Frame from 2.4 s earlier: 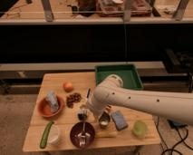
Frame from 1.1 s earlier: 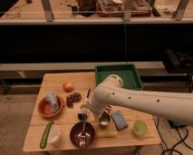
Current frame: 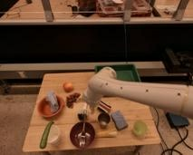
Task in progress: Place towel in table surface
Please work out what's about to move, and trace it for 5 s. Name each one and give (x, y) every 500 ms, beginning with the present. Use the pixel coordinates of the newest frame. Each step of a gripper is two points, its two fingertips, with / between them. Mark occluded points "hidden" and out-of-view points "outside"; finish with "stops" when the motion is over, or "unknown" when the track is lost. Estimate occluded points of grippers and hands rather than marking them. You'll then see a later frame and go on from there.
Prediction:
blue-gray towel: (52, 102) (52, 102) (52, 102) (52, 102) (52, 102) (52, 102) (53, 102) (55, 101) (60, 97) (64, 94) (76, 95)
robot's right gripper: (91, 111)/(76, 101) (74, 94)/(60, 86) (64, 91)/(48, 85) (62, 93)/(46, 89) (62, 97)/(46, 95) (60, 100)/(44, 99) (58, 102)/(42, 101) (56, 103)/(43, 102) (52, 100)/(50, 100) (59, 93)/(58, 93) (79, 92)/(78, 91)

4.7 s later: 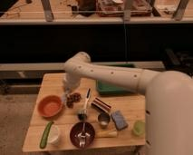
blue-gray towel: (66, 92) (82, 97) (97, 102) (113, 103) (131, 100) (147, 98) (153, 99) (147, 99) (141, 100) (137, 103) (135, 106)
robot's right gripper: (66, 91)/(65, 91) (87, 93)/(86, 92) (105, 103)/(105, 102) (107, 102)/(106, 101) (126, 96)/(126, 94) (150, 96)/(149, 95) (154, 100)/(153, 98) (142, 98)/(142, 97) (140, 103)/(138, 95) (138, 110)/(132, 92) (134, 111)/(127, 93)

